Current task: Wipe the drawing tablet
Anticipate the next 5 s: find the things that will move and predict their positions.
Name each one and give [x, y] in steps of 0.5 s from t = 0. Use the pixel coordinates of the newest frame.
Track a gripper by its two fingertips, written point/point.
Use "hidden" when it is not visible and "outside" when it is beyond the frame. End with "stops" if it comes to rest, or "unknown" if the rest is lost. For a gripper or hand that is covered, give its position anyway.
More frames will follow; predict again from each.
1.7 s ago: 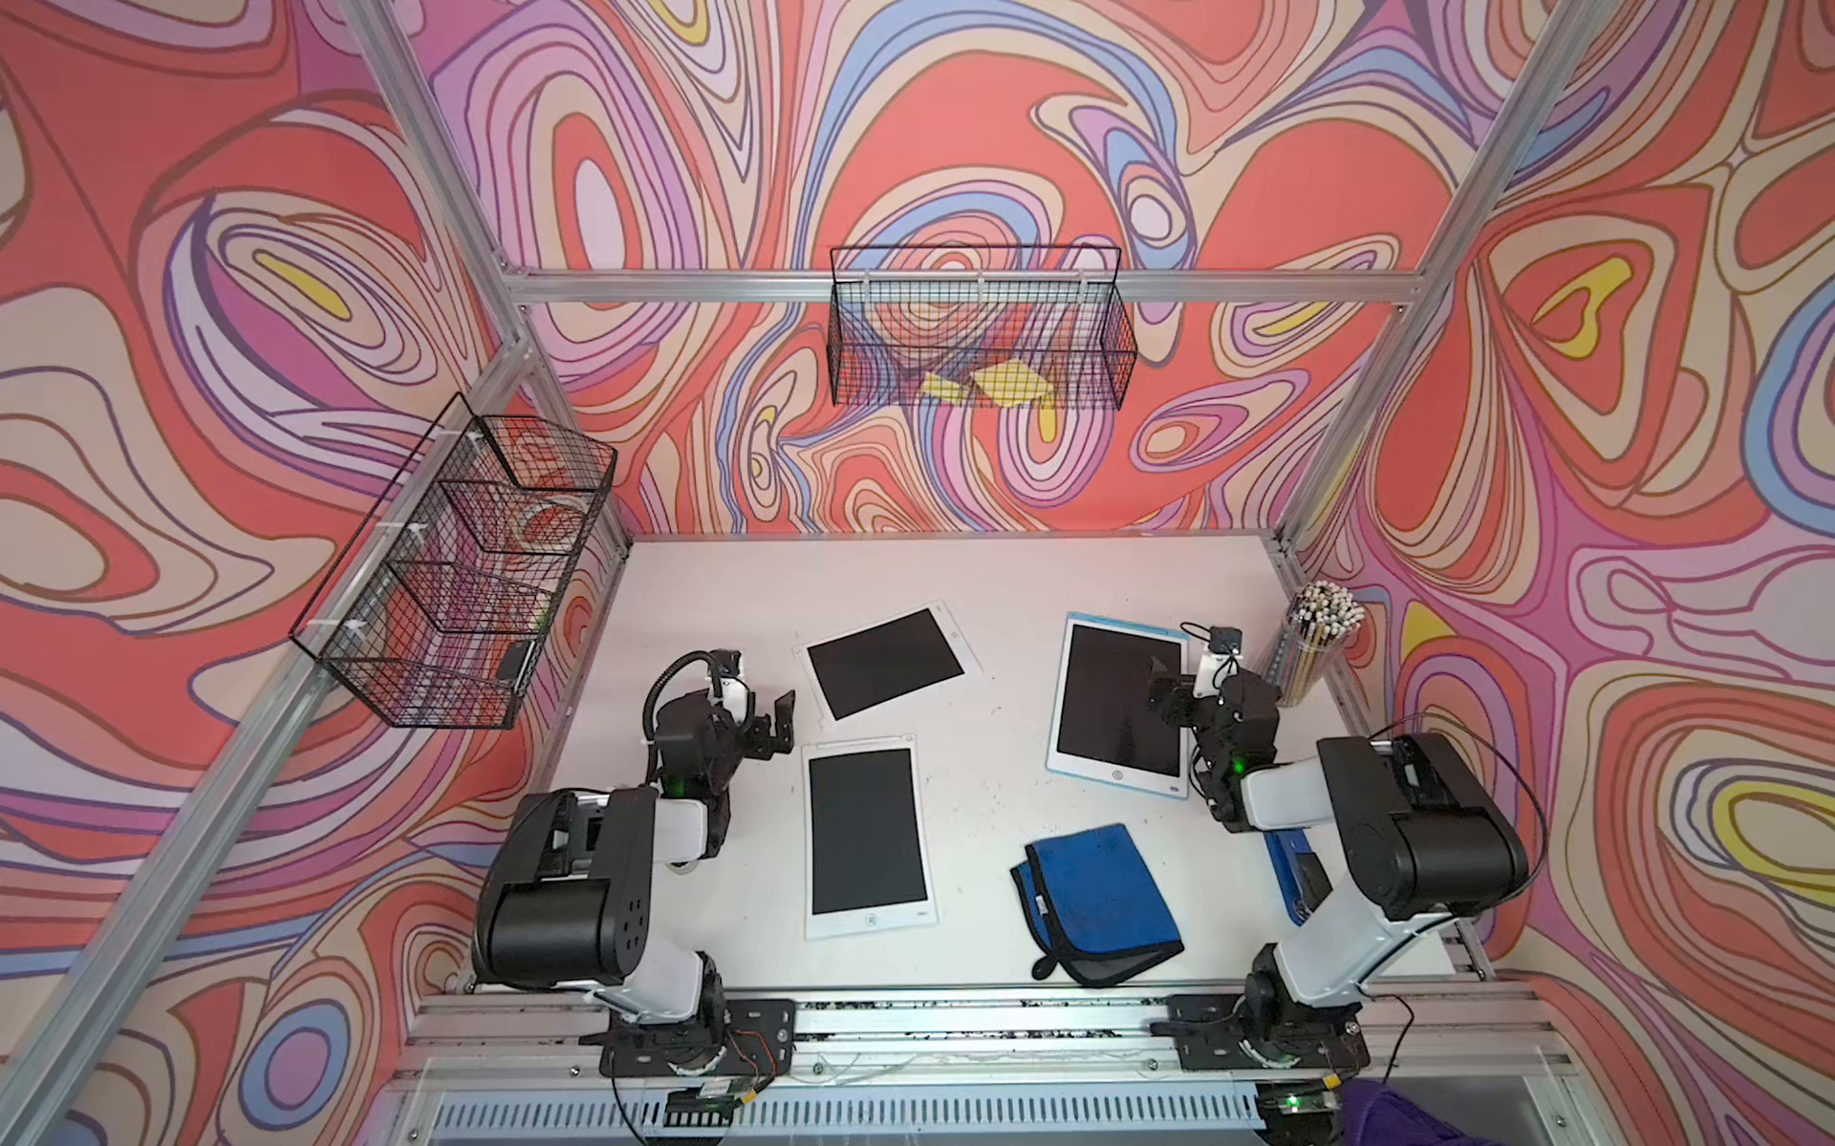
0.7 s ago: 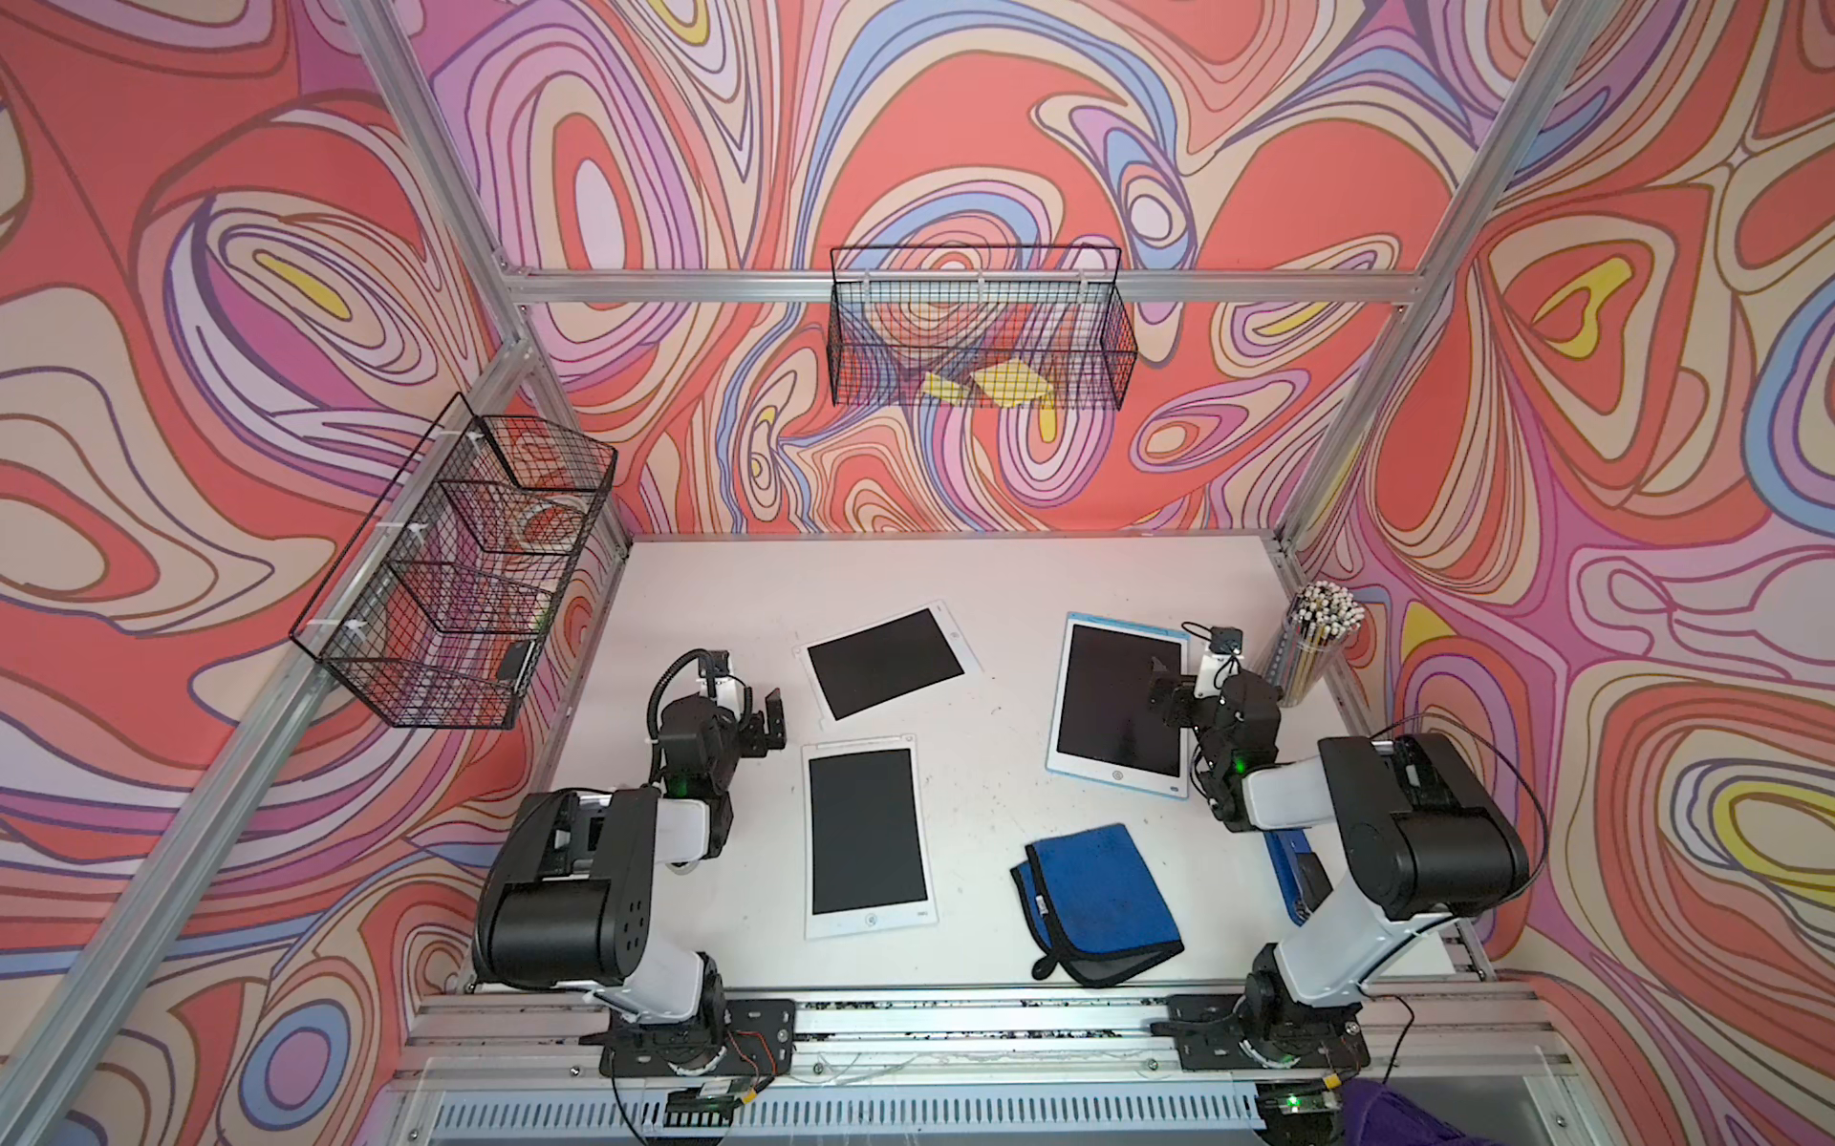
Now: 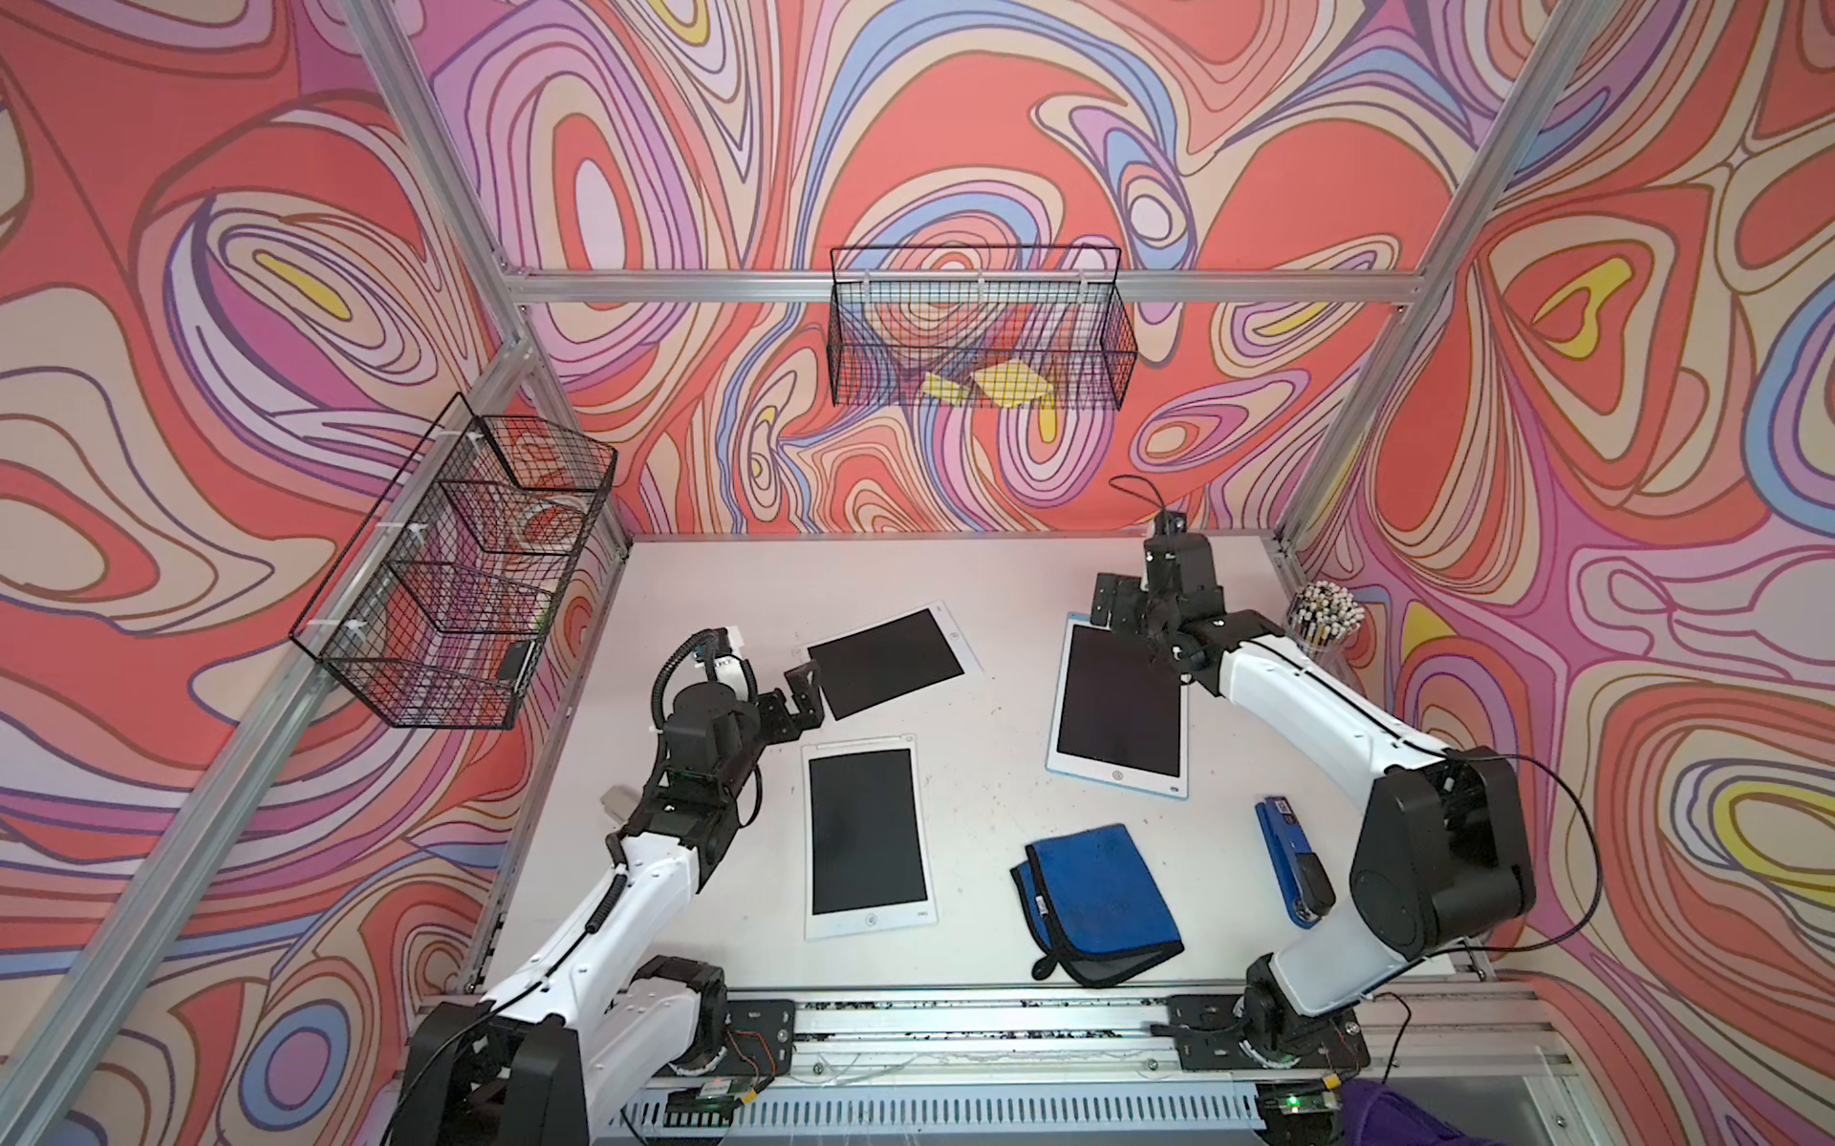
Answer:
white-framed drawing tablet: [866, 834] [866, 834] [866, 834] [866, 834] [866, 834] [866, 834] [874, 833] [915, 831] [955, 837] stops
blue cloth with black trim: [1095, 902] [1095, 904] [1095, 905] [1090, 908] [1077, 910] [1048, 902] [1030, 881] [1021, 831] [1058, 782] [1075, 902] [1060, 911]
robot's left gripper: [749, 677]/[813, 664] [822, 744]/[882, 739] [812, 776]/[873, 770] [811, 786]/[873, 779] [803, 802]/[867, 790] [799, 805]/[862, 787] [797, 844]/[857, 825] [851, 852]/[896, 832] [883, 861]/[936, 850] [878, 725]/[927, 717] [897, 743]/[941, 736]
robot's right gripper: [1100, 587]/[1169, 594] [1050, 756]/[1116, 753] [1043, 874]/[1108, 864] [1047, 892]/[1115, 890] [1035, 889]/[1063, 887] [1018, 877]/[1024, 877] [1008, 853]/[1014, 852] [1003, 815]/[1008, 815] [1051, 768]/[1057, 768] [1064, 890]/[1070, 890] [1033, 908]/[1039, 908]

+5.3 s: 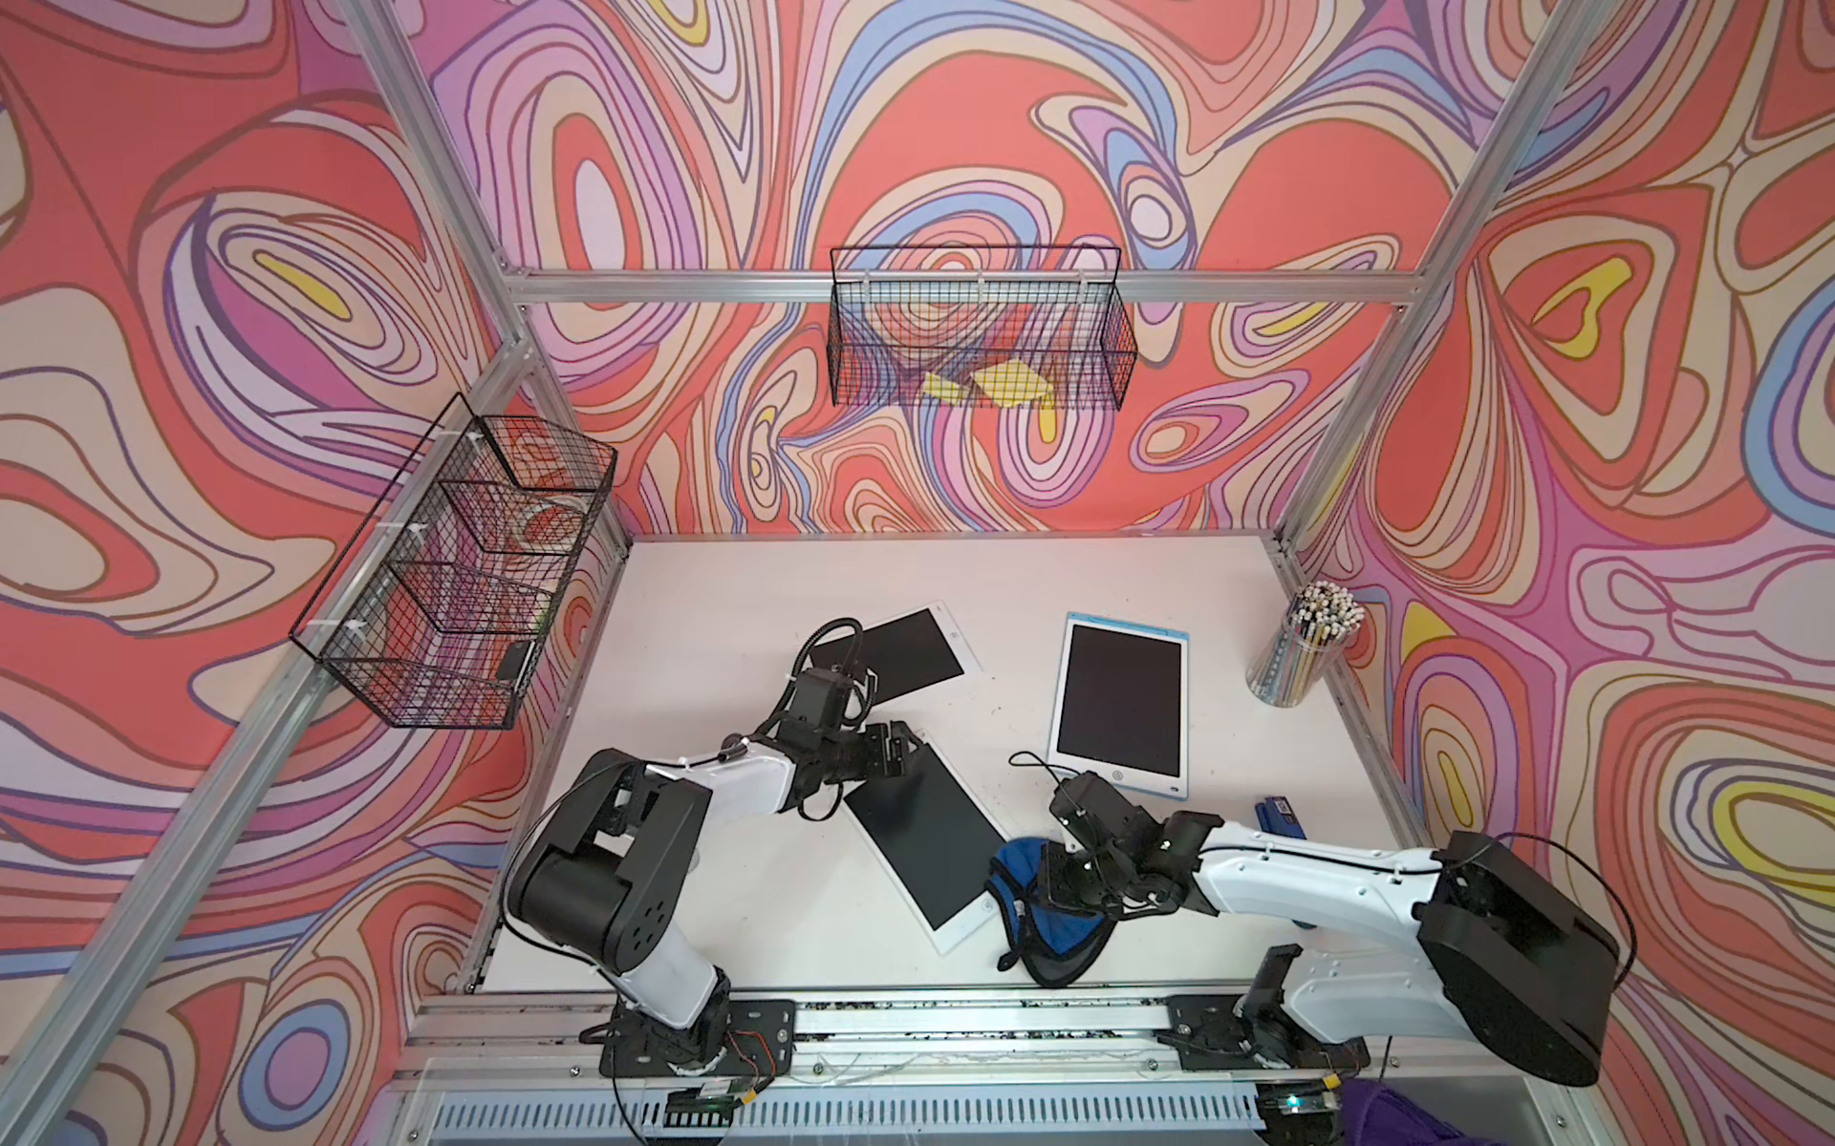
blue cloth with black trim: [1052, 905] [1078, 859] [1087, 822] [1058, 803] [1038, 812] [1025, 827] [1029, 837] [1040, 845] [979, 843] [971, 846] [931, 843]
robot's left gripper: [878, 757]/[922, 751] [870, 783]/[917, 781] [870, 823]/[907, 823] [863, 833]/[885, 834] [870, 830]/[882, 830] stops
robot's right gripper: [1030, 891]/[1036, 892] [1056, 841]/[1062, 842] [1064, 808]/[1070, 809] [1051, 776]/[1057, 777] [1020, 819]/[1026, 818] [994, 817]/[1000, 817] [943, 808]/[948, 808] [1024, 837]/[1029, 837] [912, 827]/[917, 827] [1018, 841]/[1024, 842] [915, 837]/[919, 837]

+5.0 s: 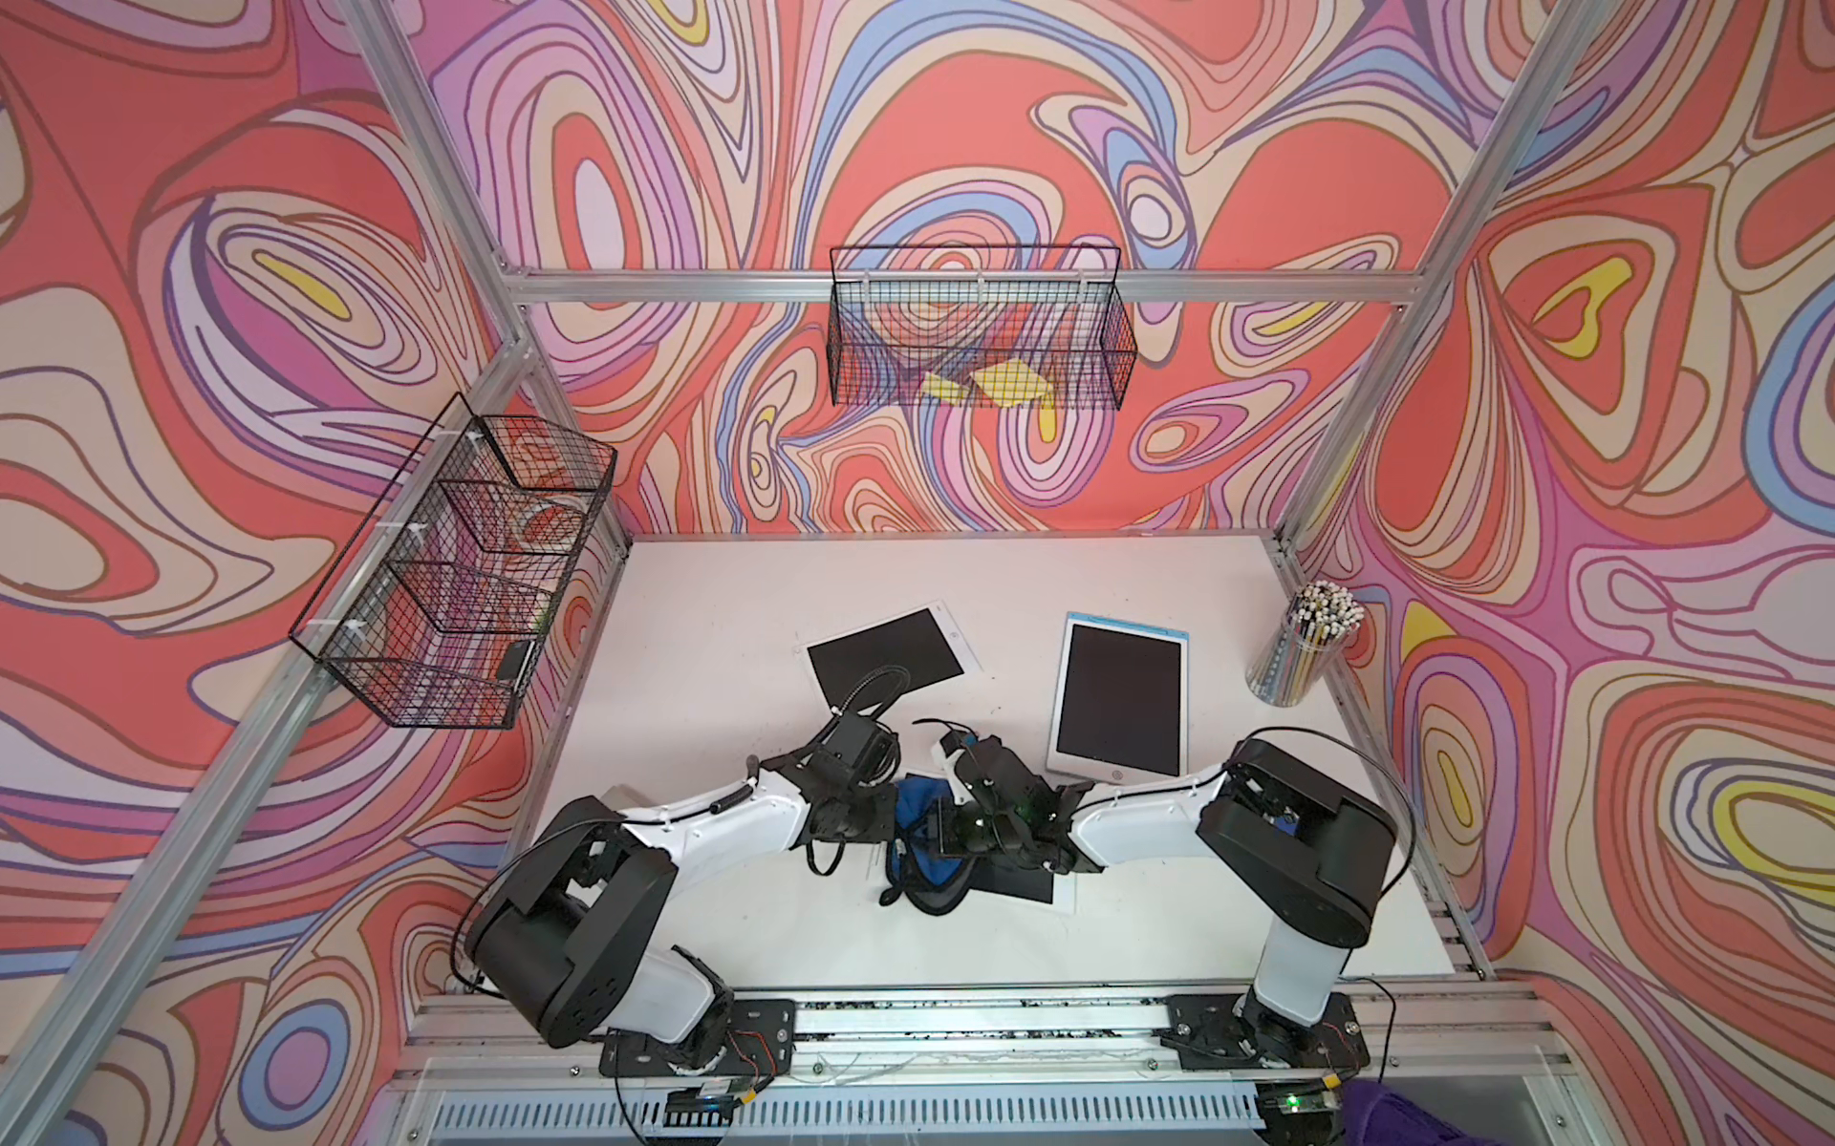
blue cloth with black trim: [929, 842] [1032, 826] [991, 797] [942, 840] [1010, 842] [945, 802] [930, 837] [1018, 835] [943, 809] [1023, 822] [1011, 786]
robot's right gripper: [911, 837]/[915, 837] [1023, 817]/[1028, 818] [971, 787]/[975, 789] [923, 841]/[928, 842] [1018, 828]/[1023, 830] [923, 798]/[928, 798] [907, 839]/[912, 839] [1014, 827]/[1019, 828] [917, 809]/[921, 810] [1018, 815]/[1022, 816] [998, 774]/[1003, 775]

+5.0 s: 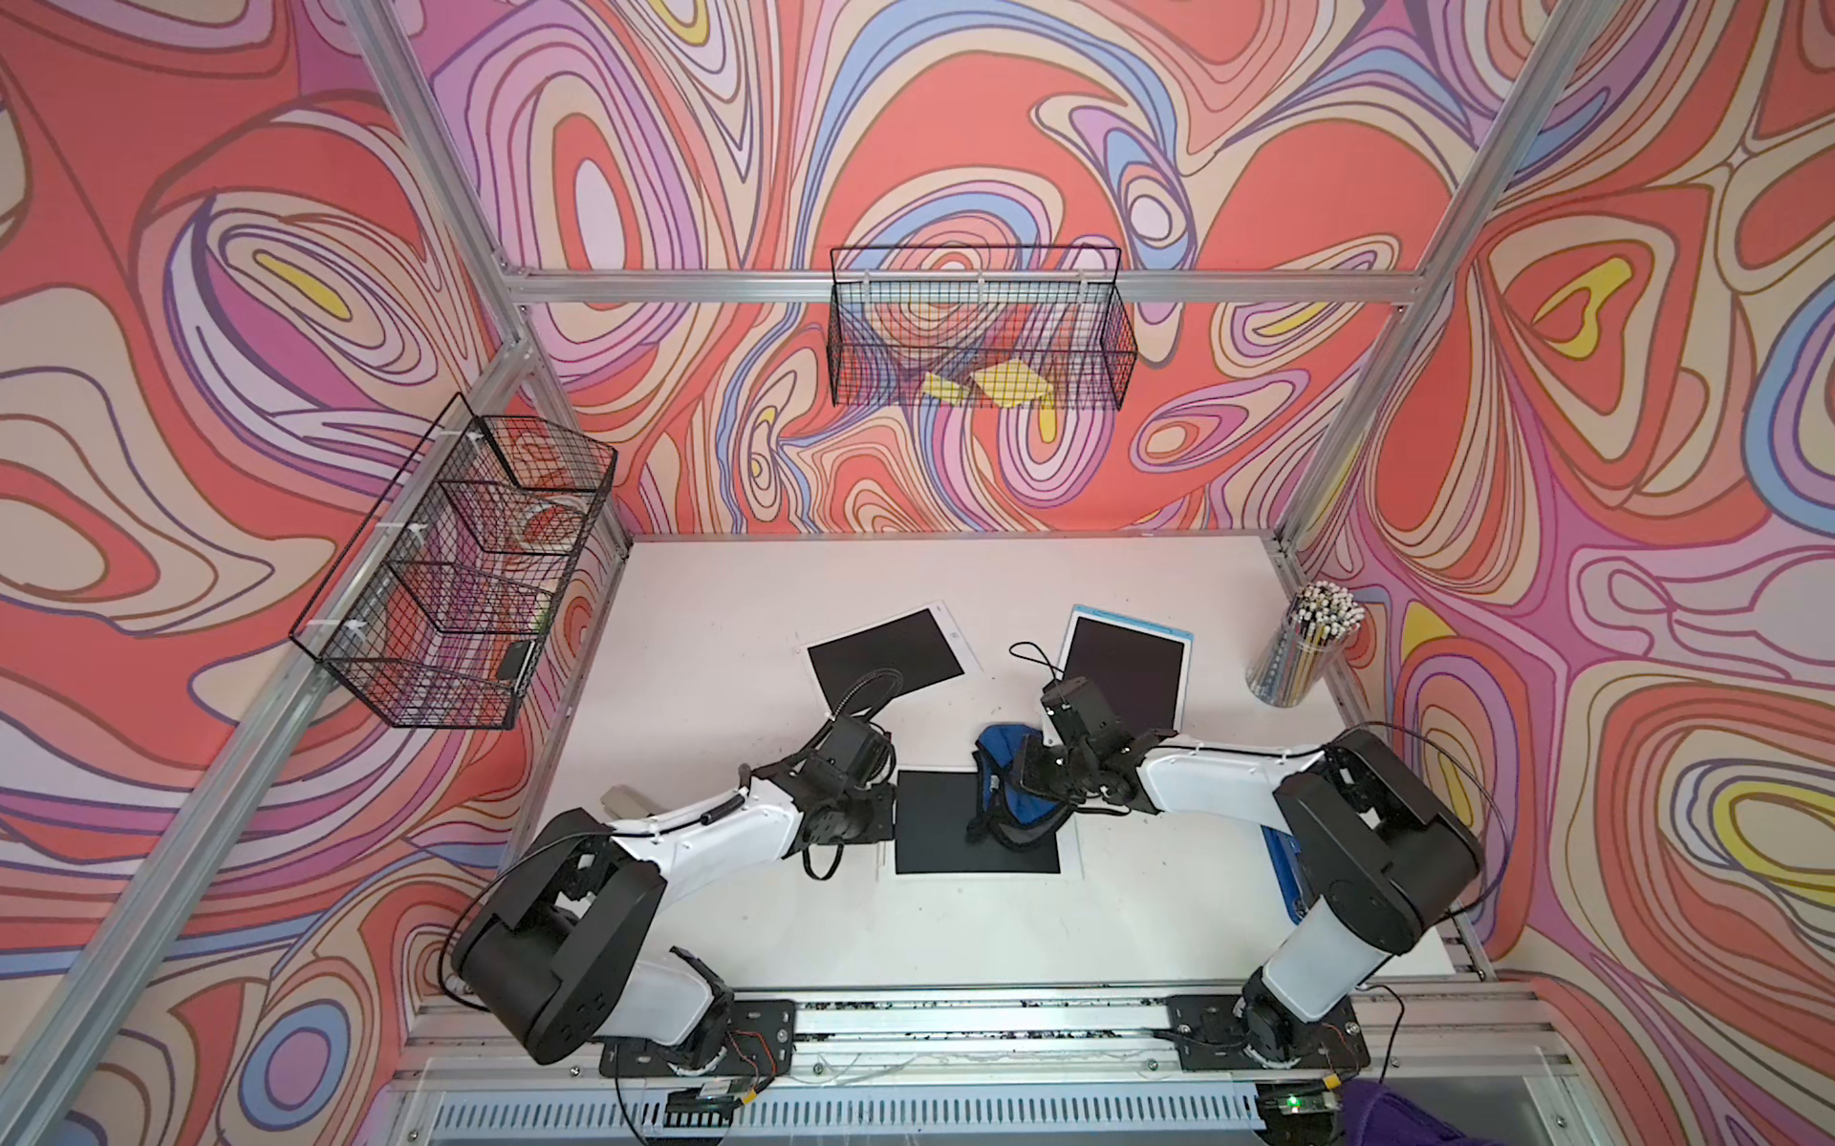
blue cloth with black trim: [1018, 782] [920, 839] [1026, 825] [1124, 831] [1165, 857] [1170, 862] [1170, 862] [1170, 862] [1104, 785] [1038, 802] [952, 788]
robot's left gripper: [879, 820]/[879, 820] [877, 823]/[878, 823] [882, 824]/[883, 823] [865, 840]/[866, 840] [843, 841]/[858, 839] [850, 802]/[904, 793] [865, 771]/[923, 759] [862, 772]/[887, 766] [872, 808]/[899, 808] stops
robot's right gripper: [1004, 774]/[1009, 776] [900, 840]/[905, 840] [1010, 820]/[1015, 821] [1103, 818]/[1109, 820] [1151, 839]/[1157, 842] [1133, 809]/[1171, 825] [1126, 823]/[1178, 846] [1126, 842]/[1175, 862] [1102, 793]/[1108, 794] [1025, 807]/[1030, 808] [947, 797]/[952, 797]

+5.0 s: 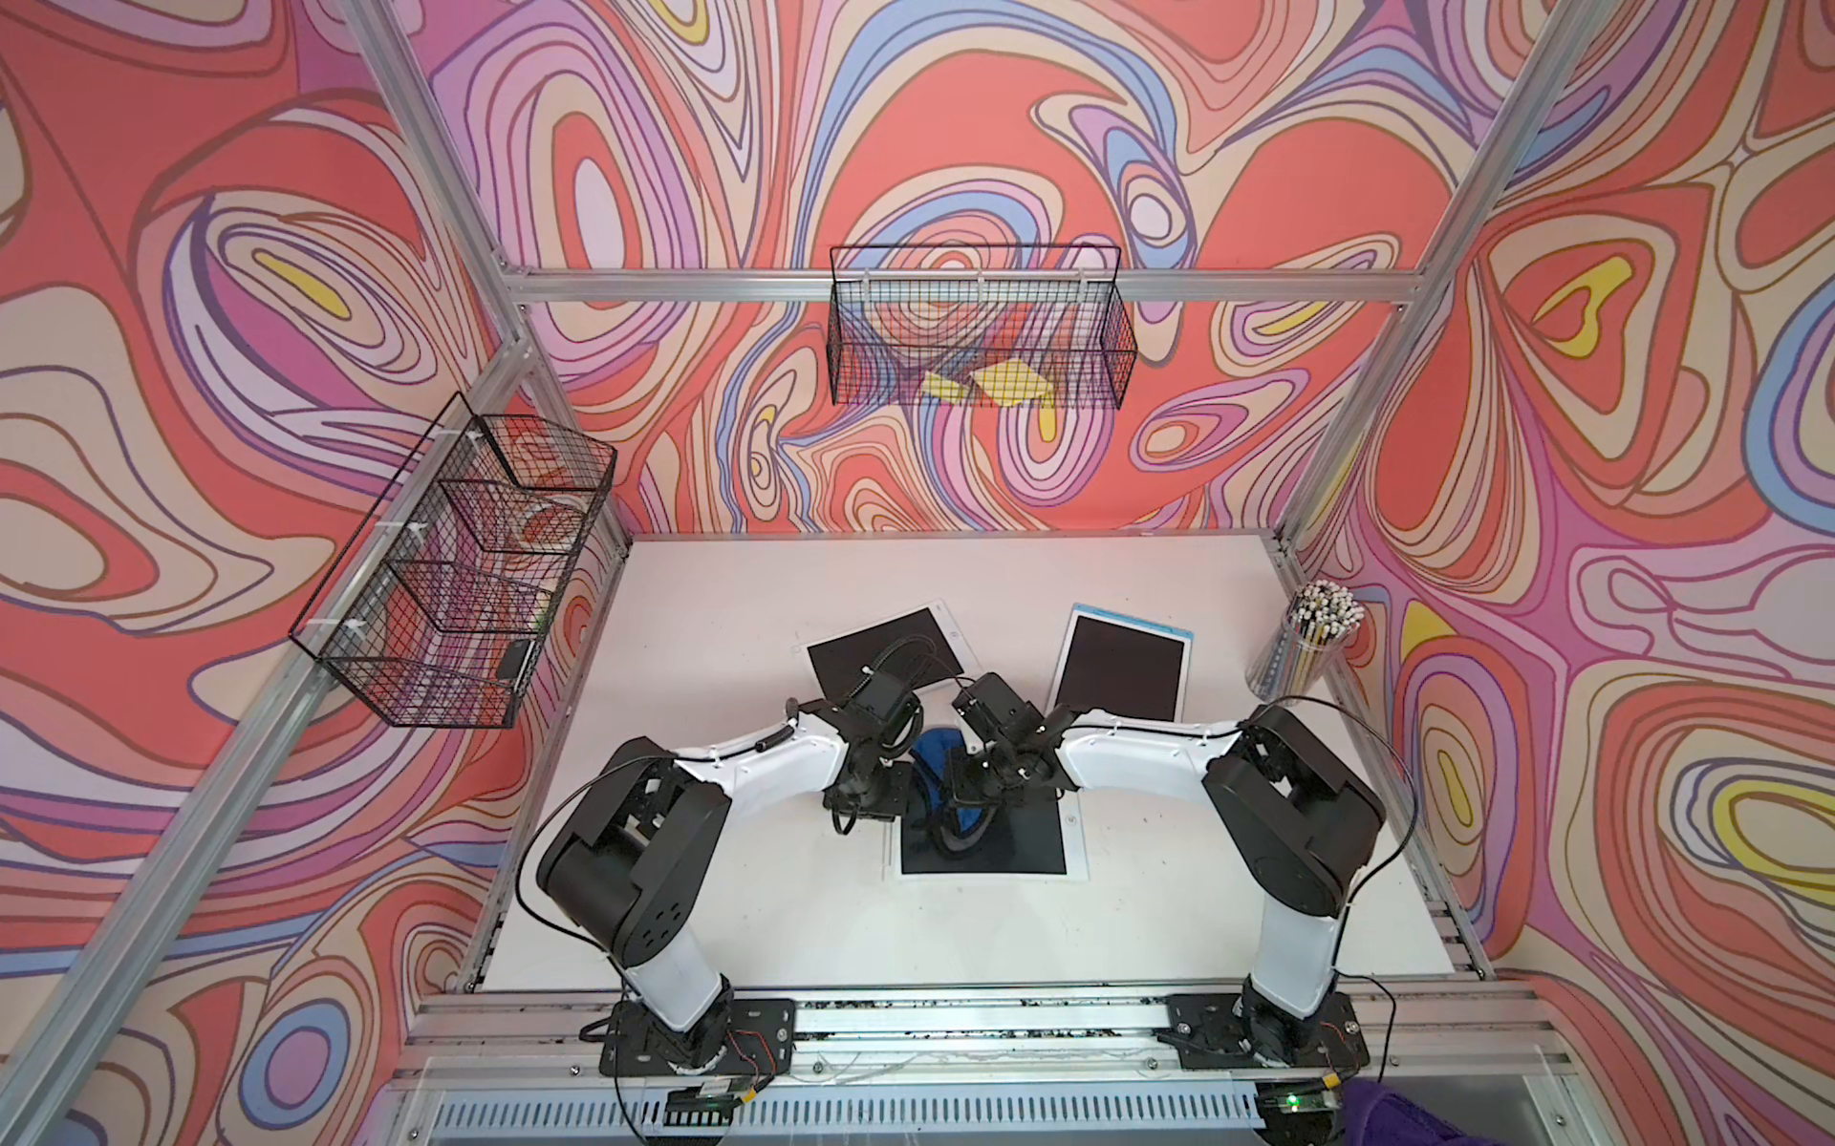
blue cloth with black trim: [952, 788] [985, 798] [1008, 806] [941, 803] [987, 796] [1020, 800] [1038, 812] [1023, 808] [952, 809] [991, 828] [1082, 826]
robot's right gripper: [947, 797]/[952, 797] [995, 806]/[1000, 806] [992, 816]/[998, 817] [928, 815]/[933, 816] [1016, 808]/[1020, 810] [920, 849]/[924, 850] [1010, 846]/[1015, 849] [1013, 813]/[1018, 816] [914, 828]/[918, 830] [994, 835]/[997, 838] [1109, 819]/[1114, 823]

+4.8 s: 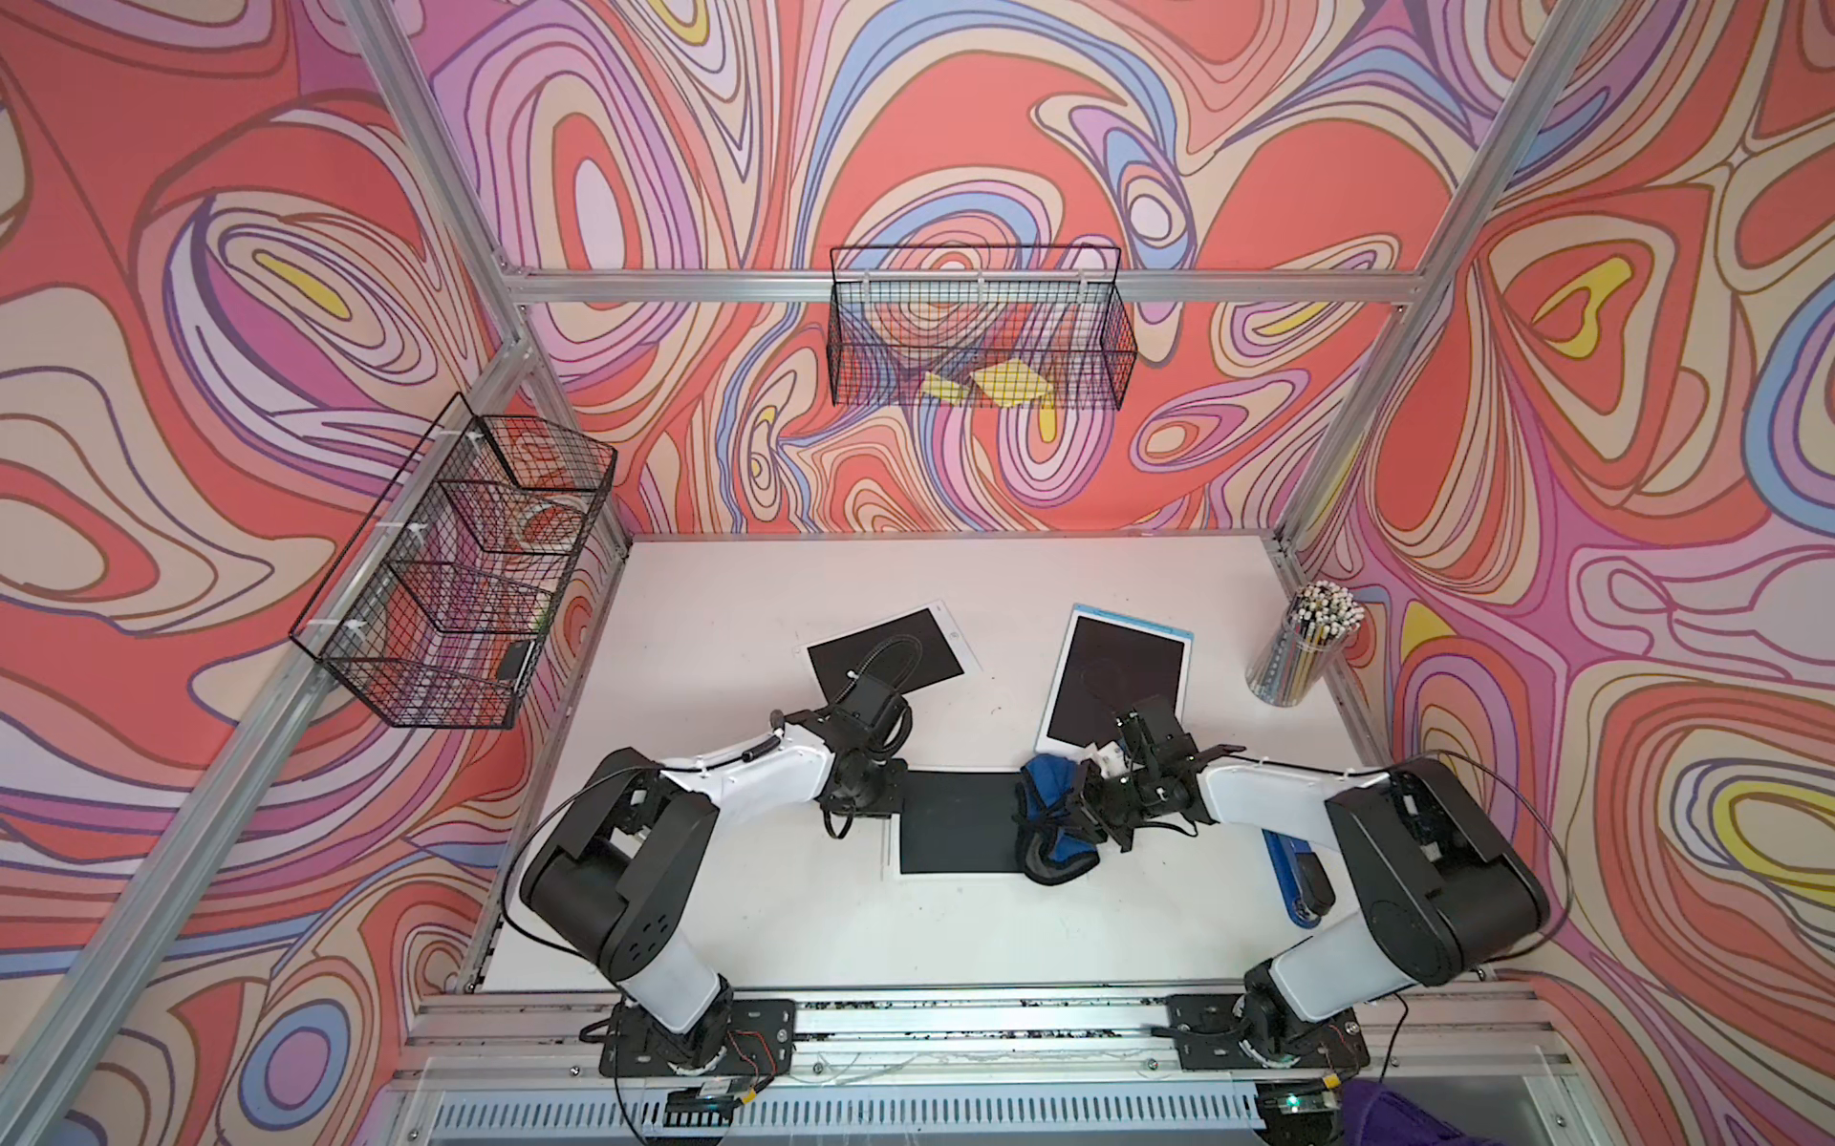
blue cloth with black trim: [1061, 817] [1113, 840] [1150, 856] [1129, 848] stops
robot's right gripper: [1045, 822]/[1049, 826] [1160, 832]/[1166, 835] [1116, 817]/[1154, 828] [1068, 820]/[1119, 827] stops

